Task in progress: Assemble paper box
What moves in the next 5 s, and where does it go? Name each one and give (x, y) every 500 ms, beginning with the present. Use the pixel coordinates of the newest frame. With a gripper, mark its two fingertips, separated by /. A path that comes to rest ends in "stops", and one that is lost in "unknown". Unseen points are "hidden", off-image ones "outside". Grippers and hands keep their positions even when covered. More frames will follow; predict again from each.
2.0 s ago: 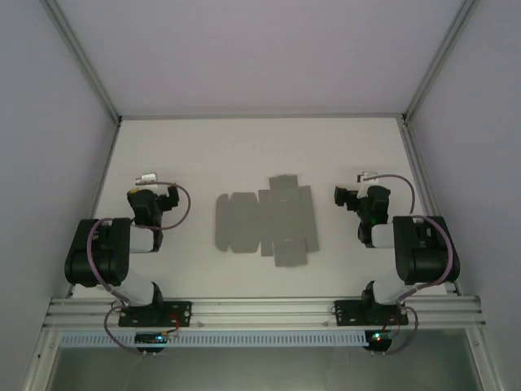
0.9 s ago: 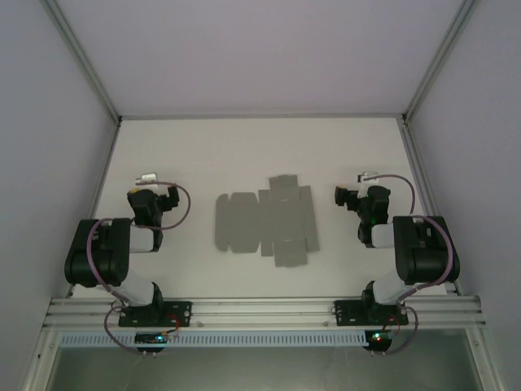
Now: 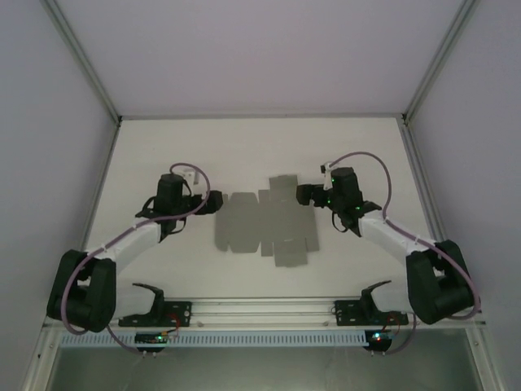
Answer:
grey cardboard box blank: (268, 221) (268, 221) (273, 218) (276, 213) (272, 203) (267, 200) (260, 194) (253, 209) (252, 214) stops
robot's left gripper: (196, 194)/(220, 193) (218, 217)/(234, 215) (232, 209)/(233, 209) (231, 198)/(232, 198) (228, 193)/(228, 193) (219, 198)/(222, 197) (196, 202)/(217, 197) (210, 182)/(230, 178) (226, 170)/(242, 165) (225, 168)/(232, 165) (238, 172)/(245, 171)
robot's right gripper: (300, 186)/(325, 185) (295, 195)/(319, 194) (293, 199)/(317, 199) (304, 205)/(326, 206) (306, 219)/(318, 221) (308, 214)/(308, 214) (297, 186)/(297, 186) (279, 185)/(279, 185) (275, 182)/(275, 182) stops

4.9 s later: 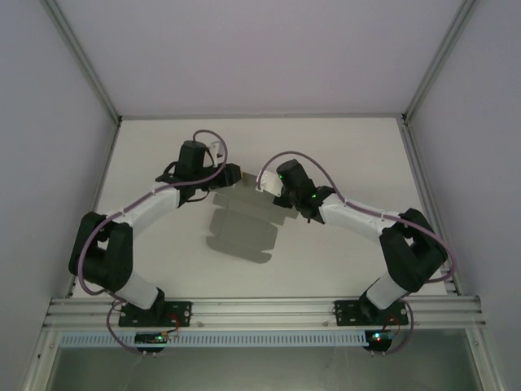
robot's left gripper: (237, 173)/(243, 171) (245, 170)/(249, 168) (242, 172)/(249, 169) (197, 197)/(222, 191) (192, 203)/(217, 198) (209, 200)/(227, 198) (206, 194)/(216, 191) (219, 190)/(224, 189) (222, 186)/(222, 186) (227, 195)/(227, 195) (243, 202)/(243, 202)
robot's right gripper: (275, 181)/(275, 181) (278, 183)/(278, 183) (280, 182)/(280, 182) (289, 184)/(289, 184) (289, 185)/(289, 185) (288, 184)/(288, 184) (289, 187)/(289, 187) (287, 185)/(287, 185) (285, 188)/(285, 188) (292, 183)/(292, 183) (286, 186)/(286, 186)

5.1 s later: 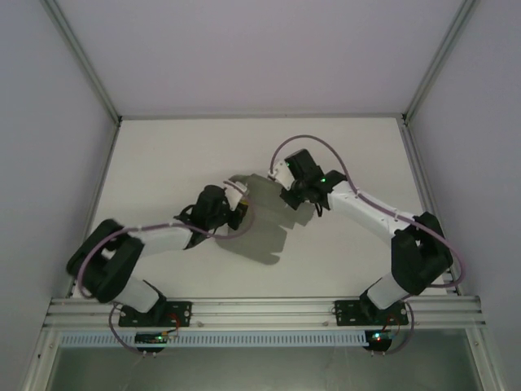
grey cardboard box blank: (261, 216) (262, 217) (268, 211) (268, 204) (268, 204) (270, 205) (274, 205) (276, 204) (273, 202) (273, 208) (271, 211)
robot's left gripper: (248, 203)/(249, 203) (248, 202)/(260, 210) (218, 185)/(241, 194) (194, 187)/(219, 182) (192, 192)/(217, 186) (211, 184)/(230, 183) (233, 188)/(245, 190) (242, 185)/(254, 187) (243, 181)/(257, 183) (244, 183)/(258, 185) (231, 198)/(245, 202)
robot's right gripper: (285, 187)/(285, 187) (286, 186)/(286, 186) (285, 175)/(285, 175) (278, 170)/(278, 170) (277, 174)/(277, 174) (279, 173)/(279, 173) (280, 173)/(280, 173) (283, 174)/(283, 174) (286, 173)/(286, 173) (287, 173)/(287, 173) (277, 179)/(277, 179)

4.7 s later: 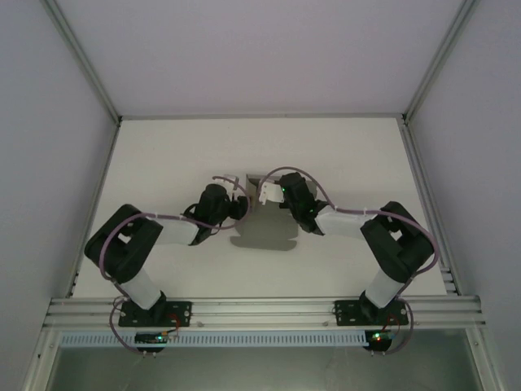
grey cardboard box blank: (273, 211) (270, 211) (267, 210) (264, 210) (266, 209) (267, 208) (264, 208) (262, 207) (260, 207) (256, 206) (247, 207)
robot's left gripper: (236, 193)/(250, 196) (229, 201)/(241, 204) (228, 197)/(240, 201) (233, 191)/(247, 196) (237, 186)/(249, 189) (232, 185)/(251, 192) (241, 181)/(249, 184) (242, 177)/(243, 177) (236, 177)/(244, 179) (240, 176)/(241, 176) (235, 185)/(235, 185)
robot's right gripper: (283, 177)/(283, 177) (275, 176)/(275, 176) (274, 180)/(274, 180) (276, 183)/(276, 183) (278, 183)/(278, 183) (277, 183)/(277, 183) (277, 183)/(277, 183) (275, 183)/(275, 183) (274, 183)/(274, 183) (275, 191)/(282, 175) (281, 189)/(301, 173)

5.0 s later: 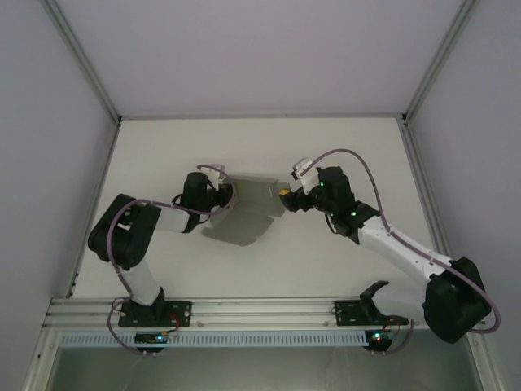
grey cardboard box blank: (247, 207) (248, 207) (249, 207) (252, 209) (256, 212) (254, 212) (253, 209) (252, 206) (246, 204) (255, 209) (256, 210)
robot's left gripper: (234, 185)/(235, 185) (239, 186)/(240, 186) (236, 182)/(237, 182) (235, 186)/(240, 186) (240, 193)/(244, 193) (239, 190)/(240, 191) (237, 190)/(238, 190) (232, 186)/(234, 186) (229, 185)/(231, 185) (237, 191)/(238, 191) (236, 194)/(237, 194)
robot's right gripper: (281, 189)/(302, 173) (282, 194)/(283, 193) (283, 192)/(283, 192) (286, 192)/(286, 192) (285, 195)/(286, 195) (296, 194)/(323, 188) (296, 169)/(324, 165) (278, 170)/(304, 164) (261, 171)/(283, 162) (285, 172)/(304, 155) (282, 185)/(290, 171)

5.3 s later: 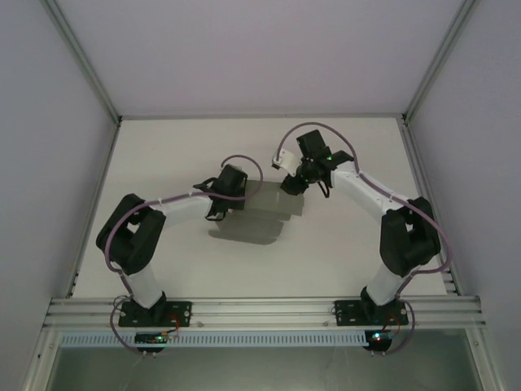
robot's left gripper: (236, 194)/(238, 194) (236, 192)/(237, 192) (237, 193)/(239, 193) (239, 197)/(240, 197) (243, 189)/(244, 189) (238, 185)/(239, 185) (232, 188)/(234, 188) (234, 189)/(235, 189) (233, 186)/(234, 186) stops
robot's right gripper: (282, 183)/(287, 173) (277, 173)/(278, 173) (269, 185)/(277, 176) (288, 198)/(302, 190) (279, 195)/(279, 195) (284, 192)/(298, 179) (282, 174)/(304, 162) (262, 184)/(283, 169) (273, 179)/(299, 167) (299, 209)/(326, 200) (283, 194)/(308, 185)

